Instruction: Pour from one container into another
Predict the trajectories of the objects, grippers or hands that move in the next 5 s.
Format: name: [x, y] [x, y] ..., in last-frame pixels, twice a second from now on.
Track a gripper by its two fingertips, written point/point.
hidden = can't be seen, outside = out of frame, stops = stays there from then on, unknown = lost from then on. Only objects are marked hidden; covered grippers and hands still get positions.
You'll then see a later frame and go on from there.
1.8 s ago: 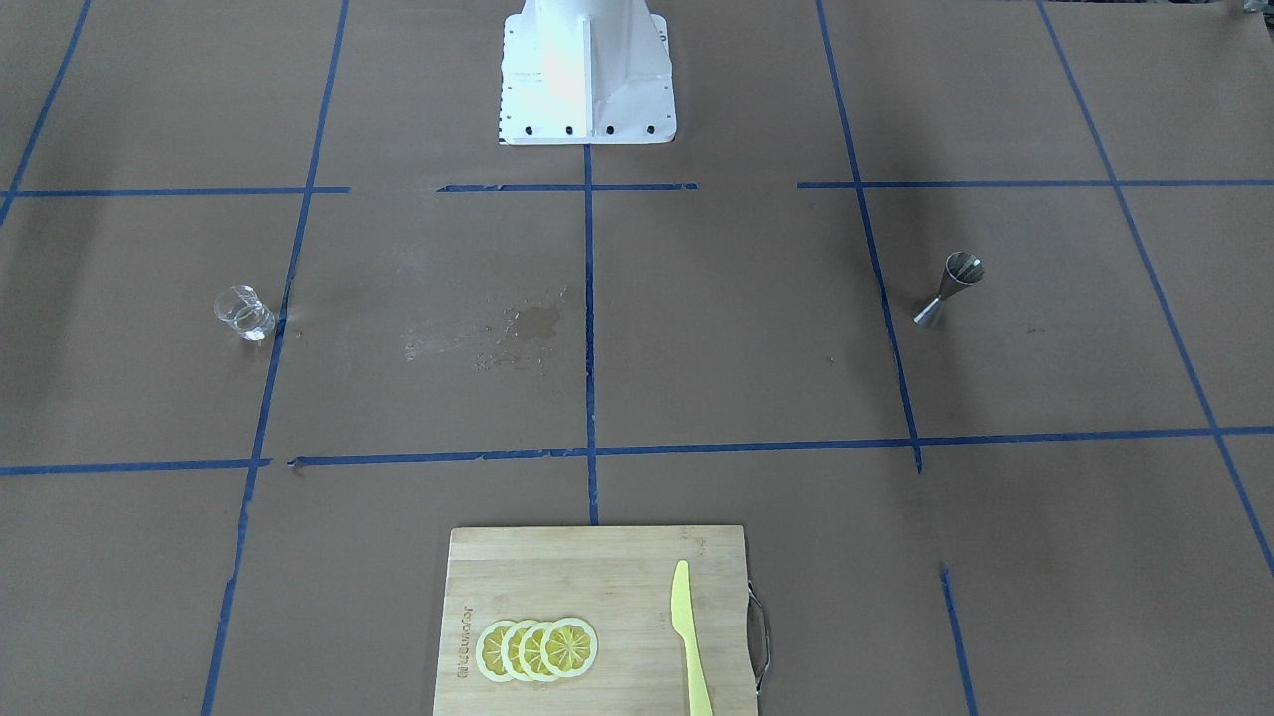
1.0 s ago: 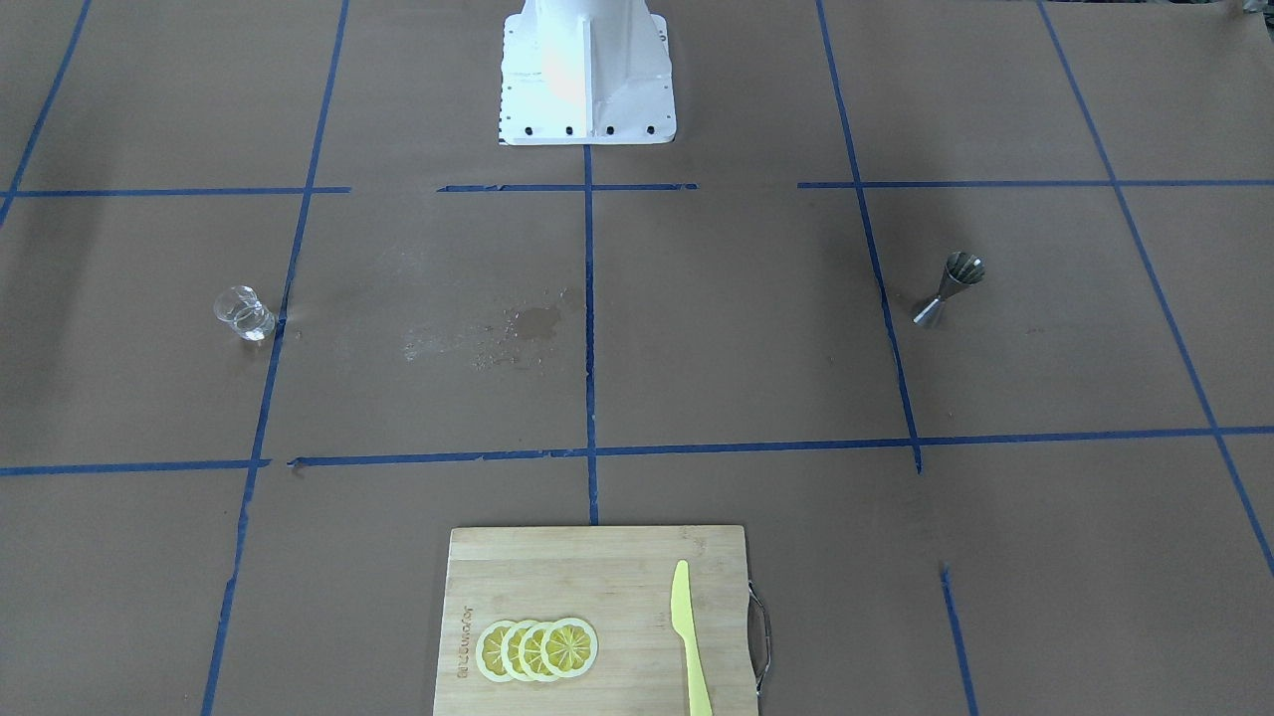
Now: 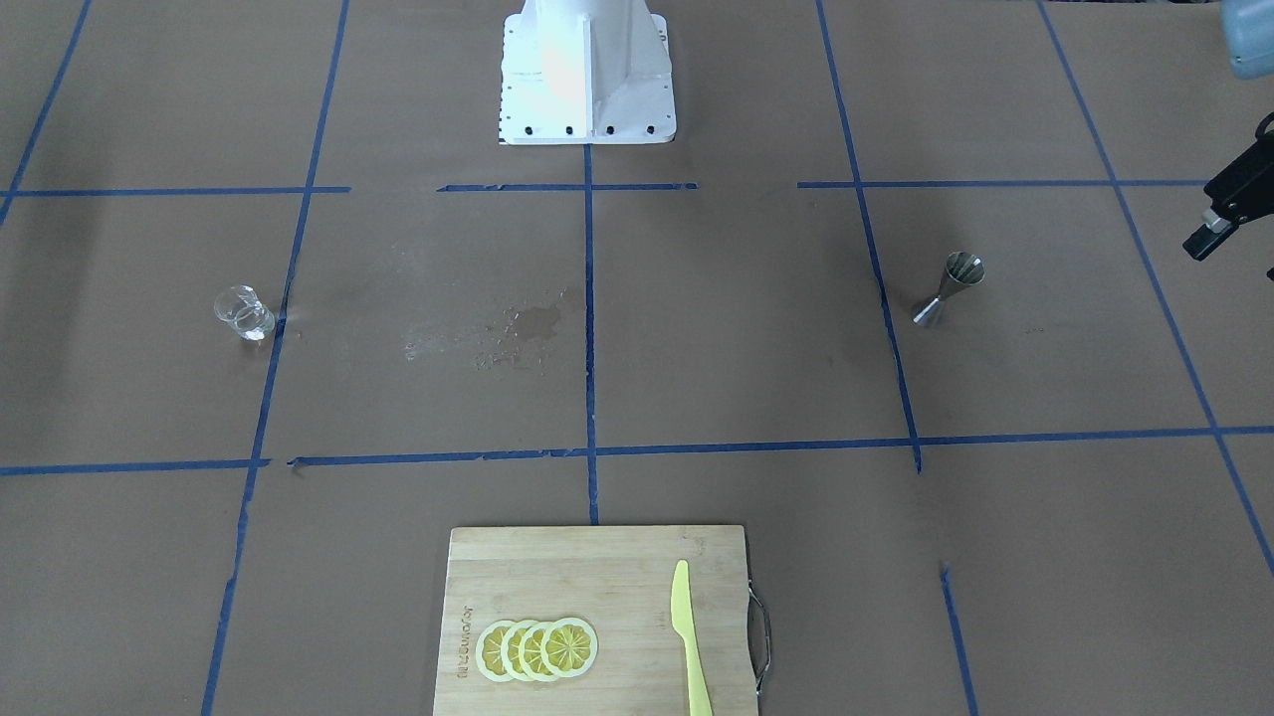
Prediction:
robot's left gripper: [1272, 283]/[1194, 257] [1265, 286]/[1184, 263] [1216, 273]/[1128, 253] [1161, 180]/[1084, 166] [1060, 181]/[998, 179] [1019, 179]/[961, 182] [1011, 202]/[950, 210] [969, 244]/[909, 252] [956, 257]/[898, 266] [963, 262]/[904, 271] [972, 271]/[911, 281]
robot's right gripper: outside outside outside outside outside outside outside outside outside [29, 256]/outside [89, 264]/[12, 261]

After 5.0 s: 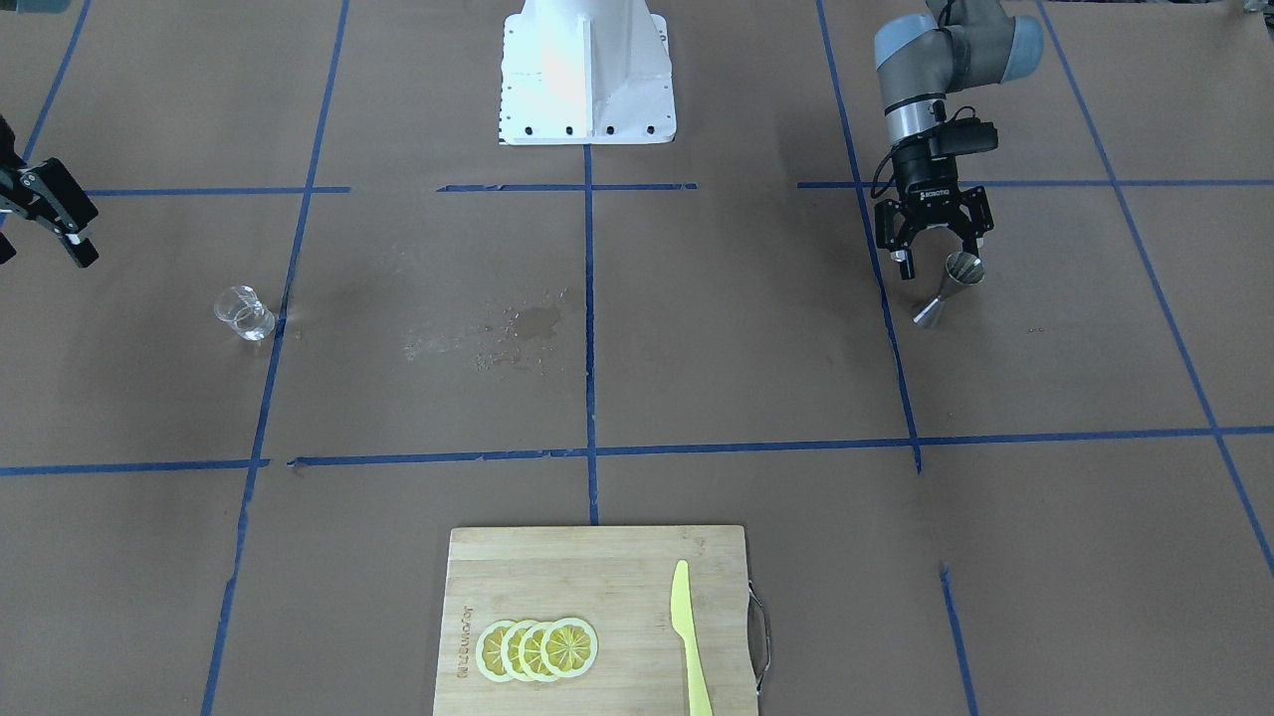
steel jigger: [950, 288] [950, 288] [950, 288] [950, 288] [950, 288] [950, 288] [951, 289] [952, 291] [953, 292] [927, 269] [898, 244]
robot's left gripper: [972, 271]/[912, 281] [975, 291]/[915, 304] [977, 306]/[921, 319] [984, 315]/[936, 327] [985, 319]/[939, 331] [987, 322]/[941, 334] [980, 322]/[937, 332] [974, 322]/[935, 331] [962, 327]/[947, 331] [957, 321]/[944, 324] [921, 289]/[908, 290]
robot's right gripper: [89, 264]/[12, 260] [104, 262]/[28, 259] [108, 262]/[31, 259] [112, 261]/[36, 259] [112, 262]/[36, 259] [111, 263]/[35, 260] [110, 263]/[34, 260] [109, 263]/[33, 259] [111, 261]/[35, 257] [143, 250]/[71, 247] [192, 251]/[117, 250]

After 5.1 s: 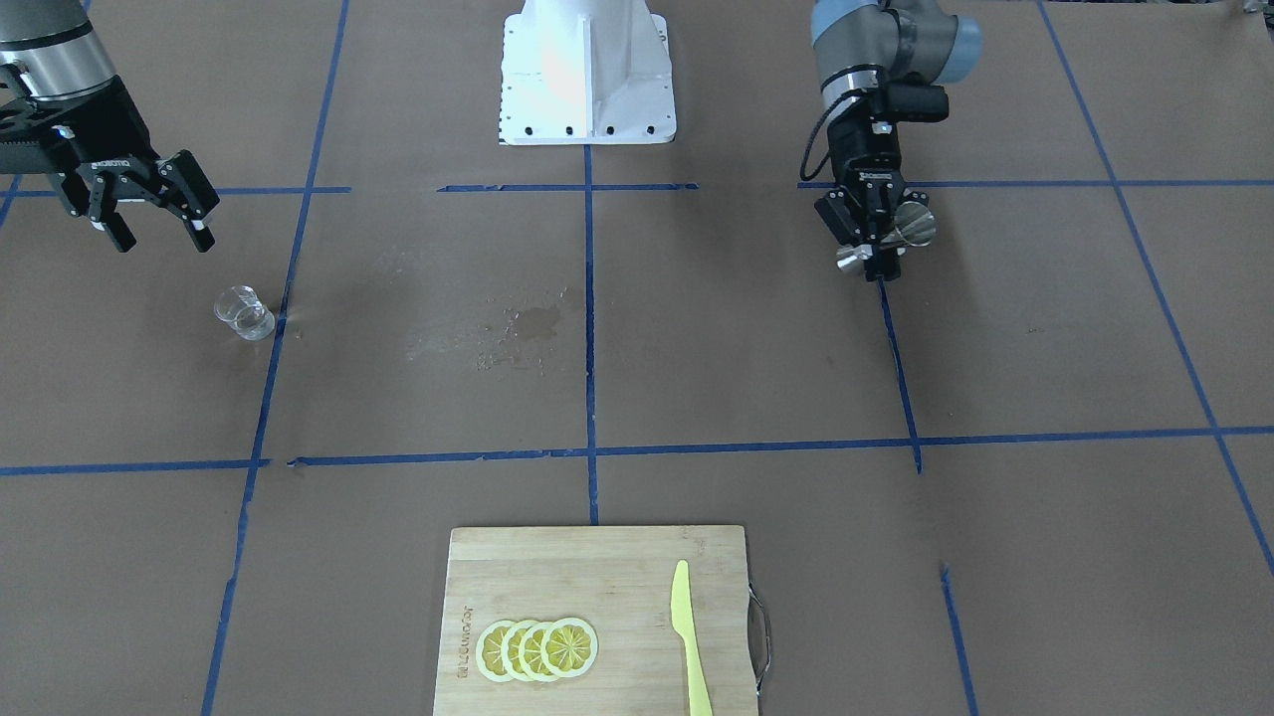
steel jigger: [890, 237] [808, 233] [726, 229] [672, 220] [646, 205] stops
robot's left gripper: [888, 280]/[874, 281] [764, 258]/[748, 256] [693, 273]/[677, 268] [643, 266]/[628, 256] [618, 254]/[603, 243] [618, 257]/[603, 246] [623, 262]/[608, 252] stops
robot's right gripper: [208, 249]/[135, 249] [225, 243]/[152, 244] [227, 242]/[154, 244] [228, 243]/[155, 245] [245, 245]/[171, 246] [262, 239]/[187, 237] [260, 253]/[185, 250] [270, 272]/[196, 270] [283, 289]/[210, 286] [278, 298]/[205, 294] [302, 306]/[231, 303]

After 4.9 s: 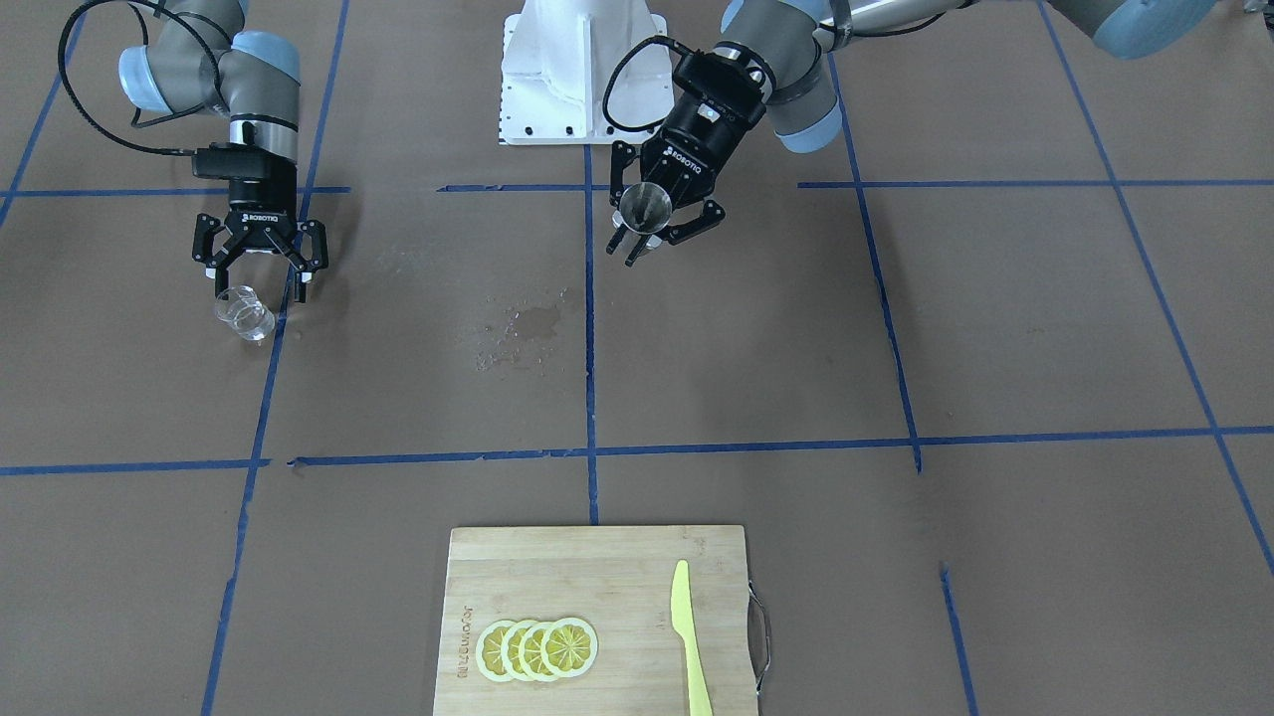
small clear glass cup: [245, 312] [245, 312] [245, 312] [245, 312] [245, 312] [245, 311] [245, 305] [259, 290] [283, 270] [345, 260] [411, 251]
robot's right gripper: [297, 304]/[224, 301] [301, 309]/[229, 306] [287, 317]/[215, 312] [281, 324]/[209, 318] [281, 325]/[210, 319] [268, 332]/[223, 328] [264, 330]/[226, 328] [278, 314]/[237, 314] [308, 292]/[261, 295] [375, 280]/[325, 287] [439, 271]/[391, 283]

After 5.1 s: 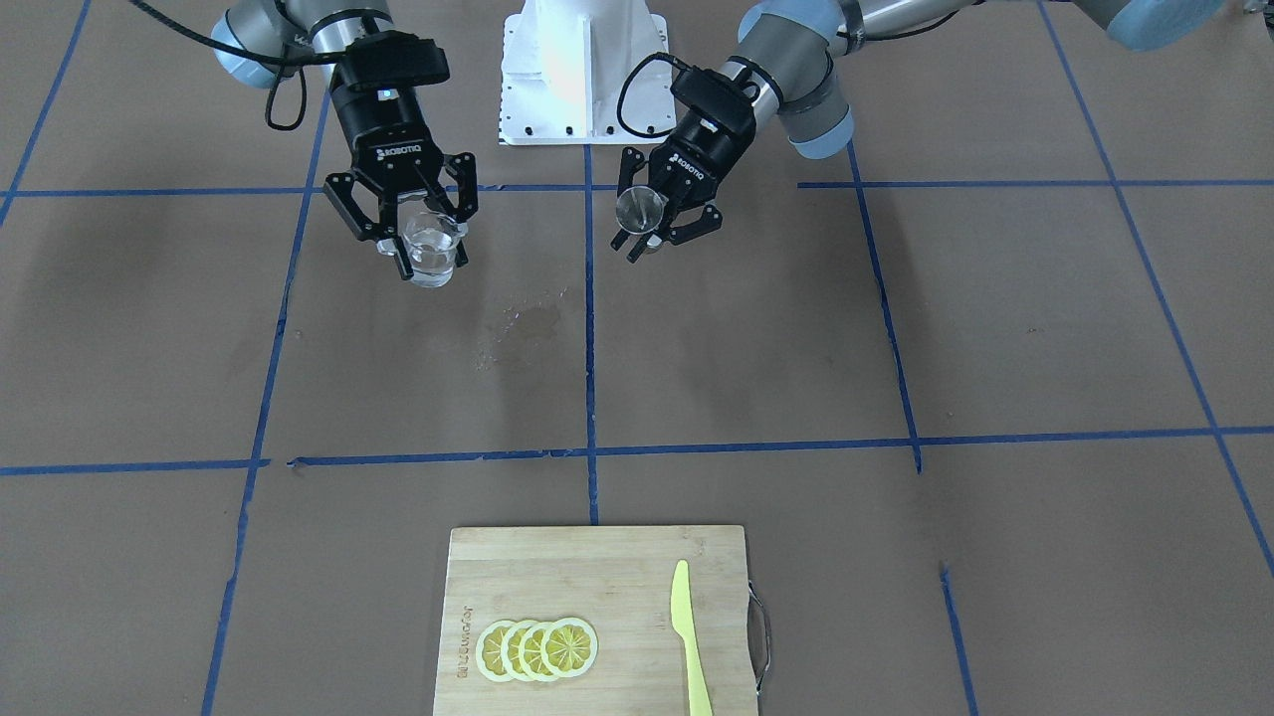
steel jigger: [639, 215] [618, 205] [597, 196] [584, 212] [571, 228] [557, 245] [550, 246] stops
small clear glass cup: [430, 249] [454, 255] [478, 260] [483, 256] [487, 253] [492, 249] [491, 249] [491, 247] stops
robot's left gripper: [626, 262]/[613, 252] [615, 249]/[603, 239] [579, 238]/[568, 227] [563, 247]/[552, 236] [549, 278]/[537, 268] [547, 287]/[535, 277] stops
robot's right gripper: [462, 270]/[416, 281] [505, 273]/[465, 285] [500, 284]/[463, 297] [505, 276]/[470, 290] [514, 269]/[479, 283] [512, 270]/[477, 284] [513, 271]/[478, 283] [509, 273]/[474, 284] [512, 266]/[478, 274] stops

